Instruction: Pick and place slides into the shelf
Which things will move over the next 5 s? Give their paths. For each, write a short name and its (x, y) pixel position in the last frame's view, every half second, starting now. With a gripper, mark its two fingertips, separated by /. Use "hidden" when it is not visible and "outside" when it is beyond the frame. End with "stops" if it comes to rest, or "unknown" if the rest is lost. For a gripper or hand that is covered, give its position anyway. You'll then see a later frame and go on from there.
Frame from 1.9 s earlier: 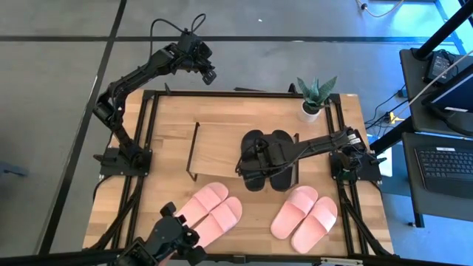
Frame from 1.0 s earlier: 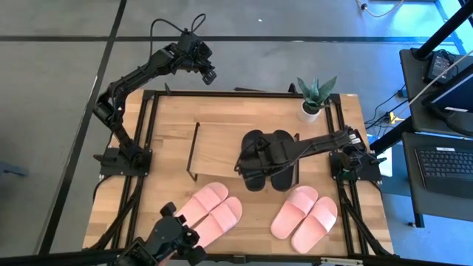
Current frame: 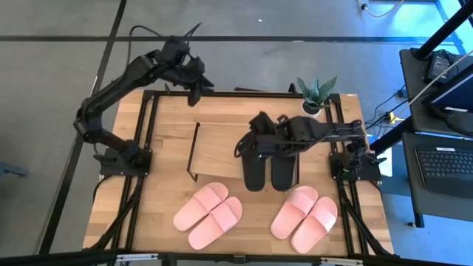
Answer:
robot's left gripper: (214, 87)/(214, 93) (214, 104)/(214, 110) (228, 113)/(228, 119) (229, 125)/(230, 131) (239, 148)/(240, 153) (240, 149)/(241, 155) (245, 148)/(246, 153) (241, 144)/(242, 150) (253, 154)/(253, 160) (260, 156)/(260, 162) (262, 155)/(263, 162)
robot's right gripper: (251, 137)/(258, 131) (264, 116)/(268, 109) (274, 114)/(276, 105) (302, 120)/(304, 113) (308, 126)/(309, 119) (307, 126)/(309, 120) (308, 127)/(309, 121) (308, 128)/(309, 121) (302, 131)/(303, 125) stops

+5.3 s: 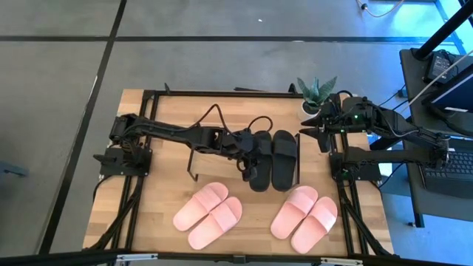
robot's left gripper: (264, 155)/(265, 161) (267, 159)/(268, 165) (267, 155)/(268, 161) (269, 153)/(270, 159) (252, 171)/(250, 178) (251, 184)/(249, 191) (253, 184)/(251, 191) (257, 186)/(256, 193) (262, 184)/(261, 190) (256, 182)/(255, 189) (240, 147)/(238, 155)

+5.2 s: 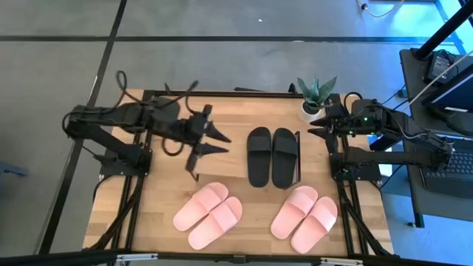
pink slide: (201, 206) (201, 206) (201, 206) (201, 206) (201, 206) (201, 206) (203, 204) (204, 204) (206, 203) (209, 201) (209, 199)
robot's left gripper: (231, 143)/(229, 151) (222, 147)/(220, 155) (207, 180)/(203, 187) (202, 196)/(198, 202) (205, 204)/(202, 209) (204, 200)/(201, 205) (206, 196)/(204, 201) (208, 196)/(206, 202) (210, 197)/(210, 198) (211, 190)/(211, 190) (211, 188)/(212, 189)

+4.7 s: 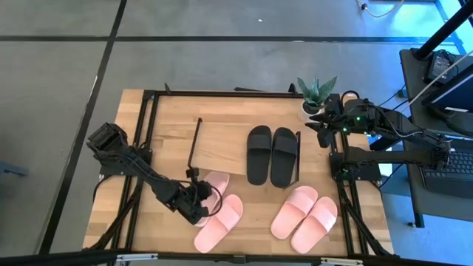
robot's left gripper: (212, 187)/(212, 187) (211, 190)/(212, 192) (211, 191)/(212, 194) (211, 192)/(211, 195) (210, 192)/(211, 198) (206, 190)/(206, 199) (190, 212)/(186, 221) (191, 223)/(186, 232) (194, 224)/(189, 232) stops

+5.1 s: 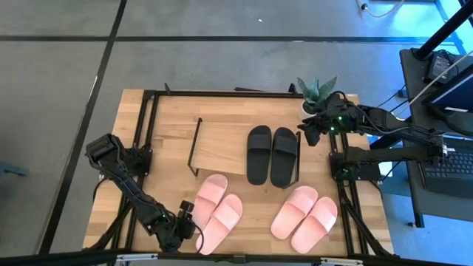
pink slide: (207, 203) (205, 198) (207, 188) (209, 174) (208, 167) stops
robot's left gripper: (195, 225)/(192, 233) (197, 227)/(197, 228) (205, 213)/(205, 213) (211, 196)/(211, 196) (209, 186)/(209, 187) (202, 183)/(202, 184) (203, 186)/(203, 188) (206, 187)/(205, 194) (205, 189)/(204, 196) stops

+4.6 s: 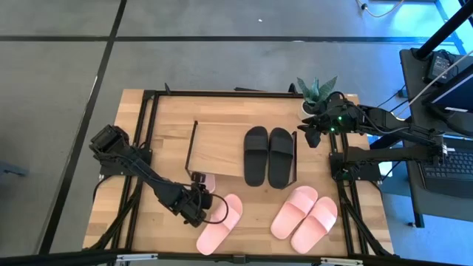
pink slide: (220, 225) (220, 225) (220, 225) (220, 225) (220, 225) (220, 225) (220, 224) (226, 216) (235, 205) (232, 197) (230, 197)
robot's left gripper: (208, 192)/(207, 199) (206, 194)/(205, 201) (212, 201)/(210, 209) (220, 209)/(217, 216) (221, 219)/(217, 225) (223, 217)/(220, 223) (226, 215)/(223, 221) (230, 209)/(229, 209) (236, 190)/(236, 190) (230, 184)/(230, 184) (229, 184)/(229, 186)
robot's right gripper: (298, 127)/(302, 122) (298, 127)/(302, 122) (298, 127)/(302, 122) (298, 127)/(302, 122) (298, 127)/(302, 122) (297, 128)/(301, 124) (297, 134)/(300, 128) (298, 138)/(300, 132) stops

